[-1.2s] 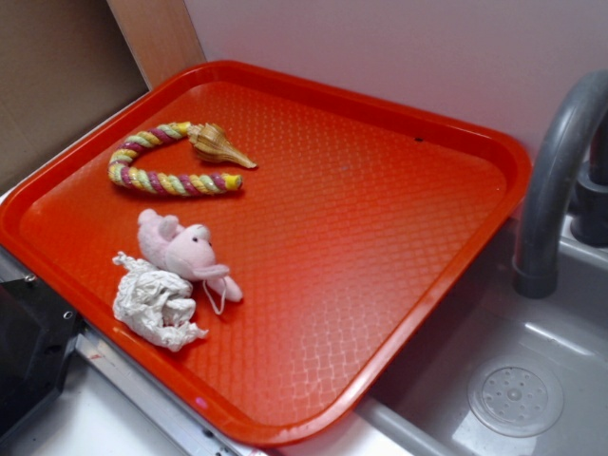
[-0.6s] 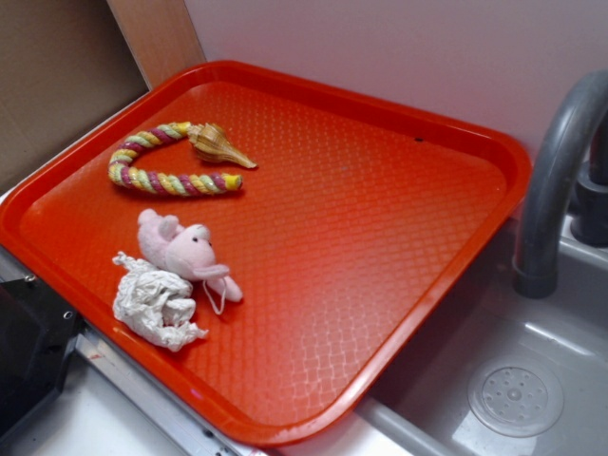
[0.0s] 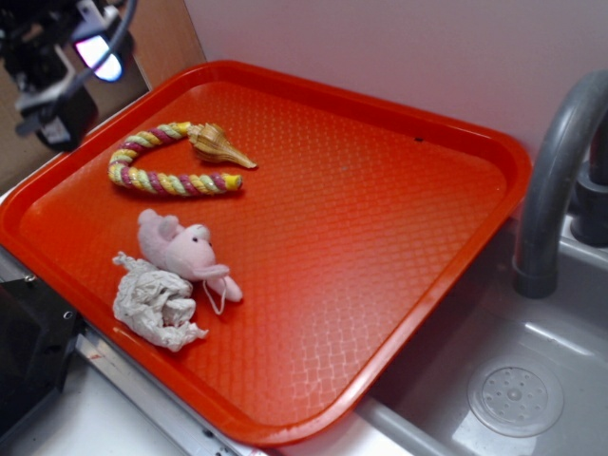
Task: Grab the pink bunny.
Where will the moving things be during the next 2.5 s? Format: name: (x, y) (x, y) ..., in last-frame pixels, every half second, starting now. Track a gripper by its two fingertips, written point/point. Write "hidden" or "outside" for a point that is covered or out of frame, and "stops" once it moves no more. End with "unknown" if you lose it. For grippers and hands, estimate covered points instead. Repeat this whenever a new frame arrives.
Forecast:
pink plush bunny: (184, 254) (185, 253) (188, 251) (190, 249) (184, 239) (162, 145)
robot's right gripper: (140, 71)/(111, 125) (192, 134)/(146, 184) (215, 206)/(167, 254) (217, 244)/(174, 289) (201, 251)/(176, 281) (174, 151)/(172, 179)

